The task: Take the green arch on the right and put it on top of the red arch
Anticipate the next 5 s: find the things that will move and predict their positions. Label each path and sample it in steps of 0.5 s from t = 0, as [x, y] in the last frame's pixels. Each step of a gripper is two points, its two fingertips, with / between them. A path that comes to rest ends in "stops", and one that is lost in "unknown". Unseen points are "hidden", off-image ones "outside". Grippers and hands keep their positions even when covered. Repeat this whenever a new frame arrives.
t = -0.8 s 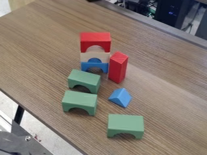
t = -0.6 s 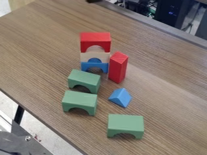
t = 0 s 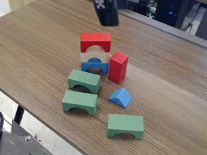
green arch block: [125, 126] [125, 126] [125, 126] [125, 126] [125, 126] [125, 126] [125, 124] [130, 99] [131, 49] [118, 24] [107, 15]
black robot gripper: [110, 25]/[121, 8] [120, 68]/[132, 48] [126, 105]/[137, 83] [129, 135]/[139, 113] [122, 136]/[130, 115] [118, 139]/[125, 120] [118, 136]/[123, 122] [122, 106]/[126, 94] [121, 51]/[127, 40] [109, 25]/[114, 15] [99, 16]/[104, 8]

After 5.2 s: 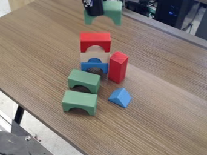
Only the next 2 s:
green arch block: [103, 13] [98, 12] [97, 16] [97, 21] [96, 26]
black robot gripper: [95, 15]/[101, 6] [91, 15]/[96, 6] [90, 19]/[95, 10] [90, 23]/[94, 15] [90, 28]/[93, 19]

